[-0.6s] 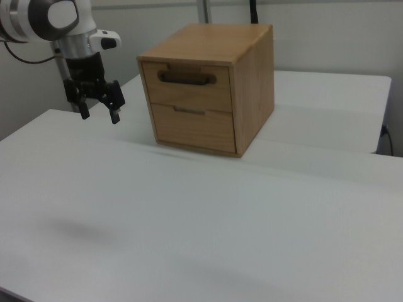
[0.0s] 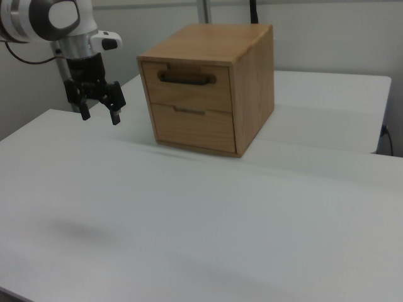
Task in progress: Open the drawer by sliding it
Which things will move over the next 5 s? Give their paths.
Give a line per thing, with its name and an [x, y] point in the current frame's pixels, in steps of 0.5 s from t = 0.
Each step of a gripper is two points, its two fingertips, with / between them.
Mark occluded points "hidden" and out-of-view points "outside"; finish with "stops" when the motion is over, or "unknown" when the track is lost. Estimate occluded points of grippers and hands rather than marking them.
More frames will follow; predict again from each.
gripper: [117, 124]/[90, 120] [117, 124]/[90, 120] [124, 135]/[99, 129] [132, 137]/[111, 129] [139, 135]/[121, 125] [148, 125]/[144, 107] [163, 112]/[166, 88] [174, 99]/[179, 73] [180, 96]/[185, 71] [177, 88]/[179, 78] [180, 90]/[181, 80]

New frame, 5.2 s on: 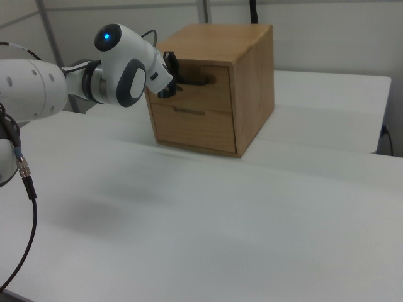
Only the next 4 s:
wooden drawer with black handle: [188, 84] [185, 88] [183, 92] [179, 95] [176, 98] [173, 101] stops
gripper: [180, 89]/[181, 80] [181, 85]/[181, 80] [176, 89]/[177, 84] [162, 100]/[163, 96] [153, 109]/[154, 104] [150, 110]/[153, 100] [139, 108]/[149, 80] [128, 107]/[130, 83] [110, 112]/[91, 102]

